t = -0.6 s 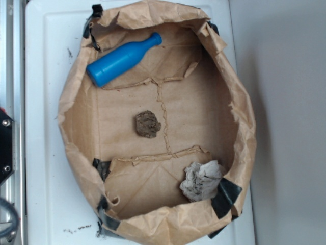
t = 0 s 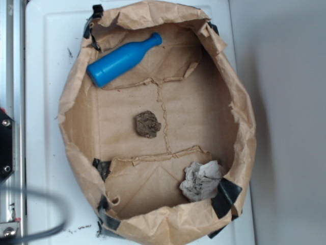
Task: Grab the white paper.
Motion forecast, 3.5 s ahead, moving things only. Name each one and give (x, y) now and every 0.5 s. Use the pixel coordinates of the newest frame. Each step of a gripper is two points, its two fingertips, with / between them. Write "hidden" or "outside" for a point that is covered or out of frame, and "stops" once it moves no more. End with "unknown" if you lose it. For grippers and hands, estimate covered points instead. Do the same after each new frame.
crumpled white paper: (202, 182) (202, 182) (202, 182) hidden hidden hidden hidden (182, 184)
black robot gripper: outside outside (176, 117)/(216, 125) (172, 142)/(213, 147) (178, 174)/(216, 179) (183, 178)/(216, 183) (185, 182)/(210, 185) (167, 178)/(191, 175)

